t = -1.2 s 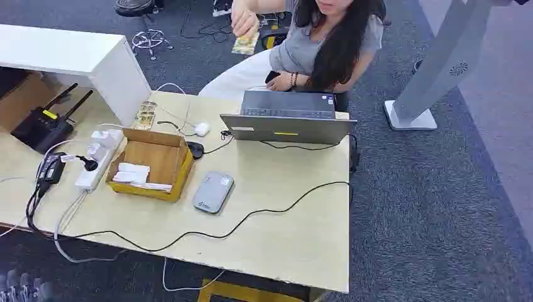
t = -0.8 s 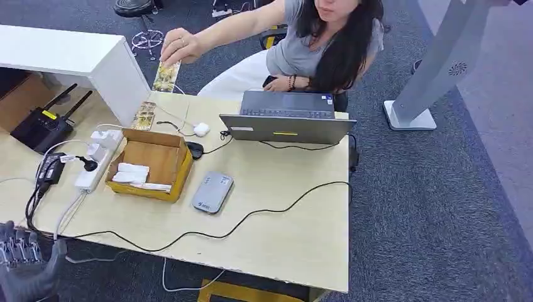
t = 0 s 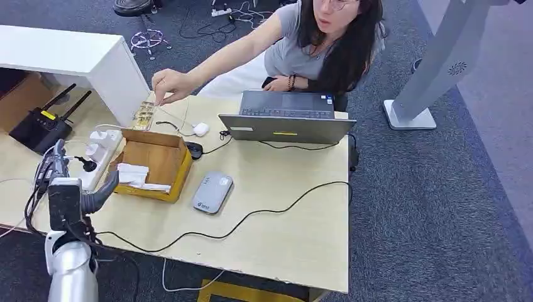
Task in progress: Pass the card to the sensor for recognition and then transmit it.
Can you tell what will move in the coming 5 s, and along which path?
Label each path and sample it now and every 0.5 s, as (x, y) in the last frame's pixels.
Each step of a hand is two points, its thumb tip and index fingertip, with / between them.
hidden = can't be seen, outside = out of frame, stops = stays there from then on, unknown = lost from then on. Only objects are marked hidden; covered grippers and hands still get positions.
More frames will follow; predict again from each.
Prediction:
yellow-green patterned card: (154, 112) (147, 107) (136, 93) (125, 79) (153, 101) (178, 128) (186, 149) (194, 171) (193, 162) (180, 108) (166, 76)
left robot hand: (116, 172)/(62, 141) (107, 136)/(85, 98) (110, 109)/(97, 86) (113, 83)/(110, 74) (144, 102)/(140, 95) (171, 129)/(166, 120) (179, 149)/(177, 139) (187, 168)/(188, 159) (187, 159)/(189, 149) (173, 106)/(173, 95) (155, 76)/(153, 50)
human hand on the left: (160, 103)/(157, 104) (157, 100)/(151, 101) (149, 90)/(144, 88) (142, 80)/(138, 76) (161, 98)/(154, 95) (177, 113)/(168, 112) (179, 113)/(171, 113) (181, 114)/(173, 114) (182, 103)/(175, 108) (183, 75)/(174, 91) (176, 64)/(171, 81)

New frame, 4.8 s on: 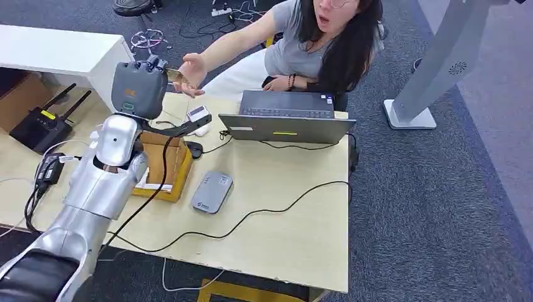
yellow-green patterned card: (172, 76) (158, 77) (179, 112) (171, 118) stops
gold card: hidden hidden hidden hidden hidden hidden hidden hidden (147, 173) (140, 86) (142, 53)
left robot hand: (164, 74)/(163, 63) (142, 79)/(137, 30) (177, 157)/(176, 115) (160, 216)/(161, 168) (137, 210)/(134, 162) (137, 202)/(137, 154) (142, 203)/(140, 159) (141, 189)/(140, 162) (140, 175)/(141, 164) (130, 87)/(132, 75) (133, 55)/(136, 40)
human hand on the left: (184, 58)/(173, 81) (165, 73)/(167, 82) (177, 101)/(177, 98) (183, 102)/(183, 97) (185, 103)/(184, 99) (185, 104)/(183, 100) (232, 84)/(225, 83) (276, 43)/(279, 45) (321, 3)/(332, 6) (177, 50)/(175, 80) (154, 52)/(141, 68)

